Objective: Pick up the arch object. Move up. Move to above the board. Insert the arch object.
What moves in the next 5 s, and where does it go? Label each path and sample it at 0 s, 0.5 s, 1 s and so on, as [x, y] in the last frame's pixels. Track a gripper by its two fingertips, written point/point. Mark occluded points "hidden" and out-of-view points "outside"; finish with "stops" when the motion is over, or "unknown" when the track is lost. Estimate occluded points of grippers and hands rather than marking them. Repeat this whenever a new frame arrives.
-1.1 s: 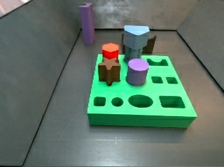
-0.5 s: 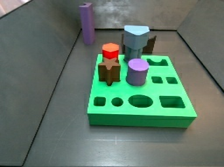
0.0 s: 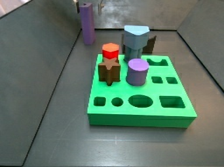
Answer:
purple arch block: [87, 24] [88, 24] [88, 23] [88, 23] [89, 13] [93, 2] [95, 0] [92, 0] [93, 0] [96, 0] [104, 0]
gripper: [100, 15]/[80, 14] [95, 18]/[86, 18] [94, 18]/[86, 17] [95, 17]/[87, 17] [95, 7]/[86, 7] outside outside outside outside outside outside

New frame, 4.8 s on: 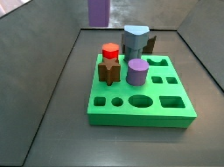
purple arch block: [99, 0] [113, 0] [122, 0] [132, 0] [147, 0] [162, 0] [171, 0] [172, 2] [175, 14] [173, 24] [169, 33]
gripper: outside outside outside outside outside outside outside outside [183, 2]/outside [175, 29]/[171, 23] [172, 34]/[169, 28]

